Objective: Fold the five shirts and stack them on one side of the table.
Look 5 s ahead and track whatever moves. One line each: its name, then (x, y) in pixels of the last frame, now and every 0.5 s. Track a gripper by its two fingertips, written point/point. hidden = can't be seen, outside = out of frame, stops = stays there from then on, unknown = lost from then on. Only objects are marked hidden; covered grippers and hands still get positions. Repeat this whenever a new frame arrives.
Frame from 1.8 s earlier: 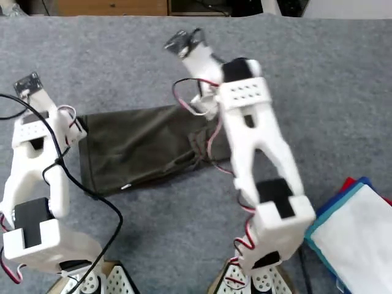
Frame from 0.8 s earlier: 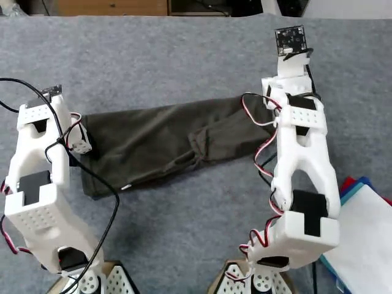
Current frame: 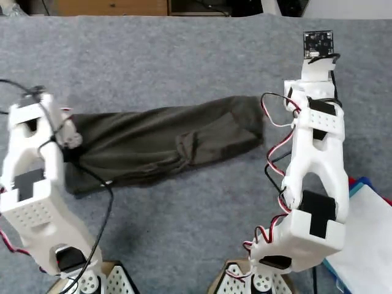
dark olive shirt: (158, 144) (129, 144) (149, 140) (164, 138) (175, 137) (178, 137) stops
left gripper: (78, 154)/(74, 158) (33, 146)/(29, 149) (109, 127)/(104, 130) (147, 126)/(142, 127) (182, 127)/(176, 129) (195, 122)/(189, 123) (206, 126)/(200, 127) (217, 134)/(209, 134) (187, 101)/(175, 107) (140, 110)/(129, 116) (96, 114)/(89, 119)
right gripper: (299, 116)/(310, 116) (300, 118)/(311, 118) (298, 119)/(309, 119) (299, 119)/(310, 119) (299, 119)/(310, 119) (299, 119)/(310, 119) (299, 119)/(310, 119) (299, 119)/(310, 119) (299, 119)/(310, 119) (256, 113)/(265, 109) (195, 123)/(202, 118)

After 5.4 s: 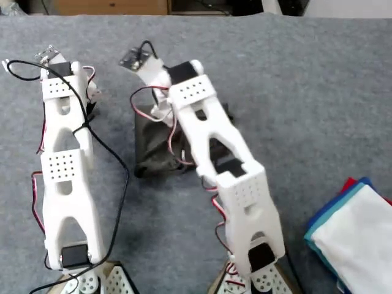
right gripper: (178, 132)/(184, 127) (211, 118)/(216, 114) (209, 121)/(214, 117) (206, 125)/(211, 121) (207, 126)/(212, 122) (217, 118)/(222, 114) (223, 111)/(228, 107) (213, 112)/(220, 108) (206, 135)/(213, 132) (227, 149)/(233, 146) (217, 148)/(223, 144)

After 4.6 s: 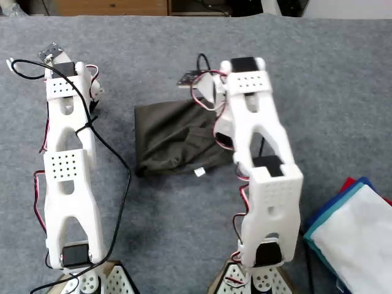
right gripper: (232, 152)/(237, 149) (214, 147)/(220, 143) (196, 142)/(203, 138) (197, 141)/(204, 137) (211, 143)/(216, 139) (221, 156)/(226, 153) (235, 172)/(241, 169) (231, 165)/(237, 162) (228, 171)/(235, 167) (233, 172)/(240, 168) (236, 167)/(242, 164)

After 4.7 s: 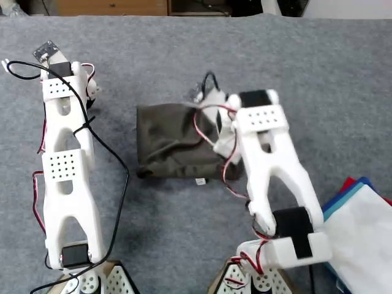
left gripper: (94, 113)/(88, 117) (99, 113)/(93, 117) (105, 113)/(98, 117) (119, 113)/(112, 117) (139, 117)/(132, 120) (140, 119)/(133, 122) (132, 105)/(125, 109) (133, 123)/(126, 127) (143, 154)/(136, 157) (148, 149)/(141, 152) (145, 136)/(138, 139)
right gripper: (235, 166)/(241, 162) (237, 168)/(243, 165) (239, 171)/(245, 167) (243, 179)/(249, 175) (241, 182)/(248, 178) (241, 176)/(248, 172) (248, 144)/(256, 140) (231, 118)/(238, 114) (224, 116)/(231, 112) (230, 107)/(237, 103) (233, 120)/(239, 117)

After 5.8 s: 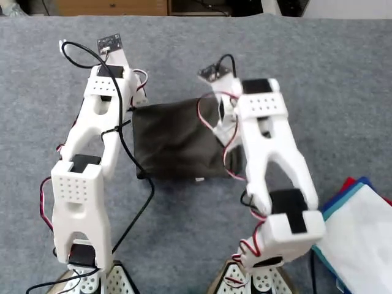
left gripper: (138, 115)/(131, 118) (139, 115)/(132, 118) (141, 114)/(134, 117) (132, 89)/(125, 93) (116, 104)/(110, 108) (116, 126)/(108, 130) (135, 132)/(123, 137) (146, 136)/(133, 140) (146, 136)/(136, 140) (146, 136)/(139, 139) (147, 135)/(141, 138)
right gripper: (233, 151)/(240, 148) (236, 159)/(243, 155) (238, 166)/(245, 162) (243, 165)/(250, 161) (254, 164)/(263, 160) (234, 149)/(248, 147) (223, 151)/(240, 149) (217, 152)/(235, 150) (220, 152)/(234, 150) (223, 153)/(232, 151) (225, 150)/(231, 148)

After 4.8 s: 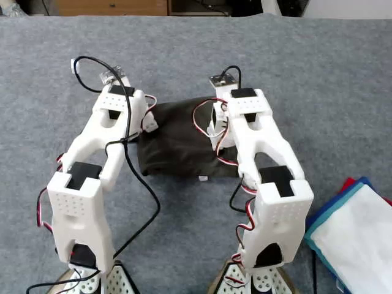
dark olive shirt: (187, 137) (190, 136) (192, 134) (211, 127) (273, 130) (324, 172) (354, 205) (365, 224) (365, 224) (361, 229) (354, 233)
left gripper: (146, 136)/(140, 139) (148, 134)/(142, 137) (150, 131)/(145, 134) (170, 123)/(165, 126) (228, 126)/(222, 129) (275, 166)/(268, 168) (314, 196)/(307, 197) (340, 212)/(333, 213) (340, 212)/(333, 213) (355, 211)/(332, 213) (331, 173)/(308, 176)
right gripper: (225, 153)/(231, 151) (226, 145)/(232, 143) (227, 137)/(233, 135) (247, 132)/(254, 130) (317, 165)/(325, 166) (355, 197)/(363, 198) outside outside outside outside outside

